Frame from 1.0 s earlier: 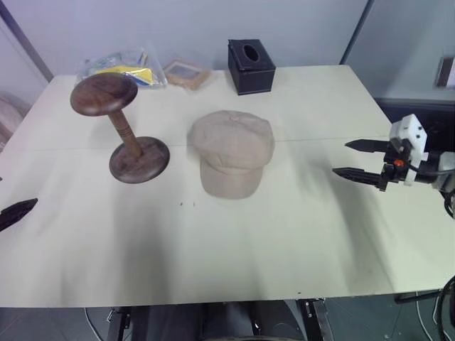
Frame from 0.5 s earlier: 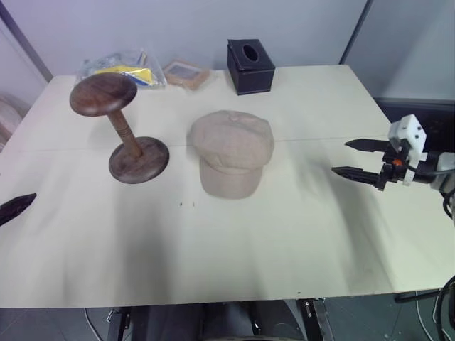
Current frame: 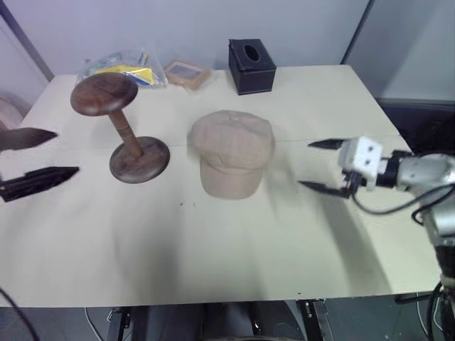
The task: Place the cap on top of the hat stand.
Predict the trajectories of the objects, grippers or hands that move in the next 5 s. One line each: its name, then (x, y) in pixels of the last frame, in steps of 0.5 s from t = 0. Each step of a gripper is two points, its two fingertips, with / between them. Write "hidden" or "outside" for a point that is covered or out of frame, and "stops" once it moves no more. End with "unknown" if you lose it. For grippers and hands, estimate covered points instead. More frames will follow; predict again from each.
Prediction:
beige cap: (231, 152) (231, 152) (221, 152) (227, 151) (227, 149) (197, 31) (81, 24) (91, 118) (100, 116) (104, 115) (108, 114)
left gripper: (58, 134)/(80, 168) (114, 153)/(116, 196) (116, 153)/(117, 195) (114, 152)/(117, 193) (112, 146)/(119, 184) outside outside outside outside outside (95, 158)/(117, 200)
right gripper: (308, 145)/(297, 181) (255, 183)/(247, 216) (231, 169)/(219, 193) (224, 171)/(225, 178) (230, 168)/(230, 174) (205, 48)/(205, 54) (93, 33)/(95, 39) (109, 141)/(112, 146) (123, 131)/(126, 138) (178, 123)/(182, 142) (233, 116)/(238, 146)

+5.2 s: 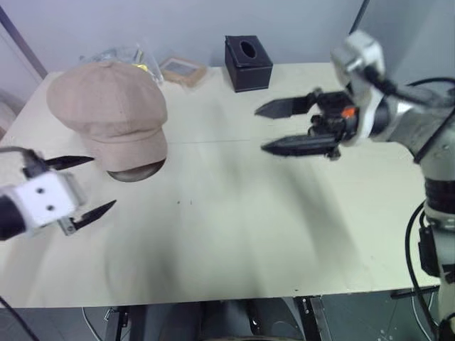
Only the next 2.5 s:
left gripper: (95, 158)/(117, 200) (117, 155)/(127, 182) (128, 149)/(128, 160) (112, 145)/(112, 156) (95, 149)/(94, 161) (92, 152)/(103, 175)
right gripper: (255, 113)/(261, 148) (264, 88)/(269, 121) (269, 82)/(274, 117) (272, 81)/(277, 120) (275, 83)/(280, 123) (276, 81)/(280, 122)

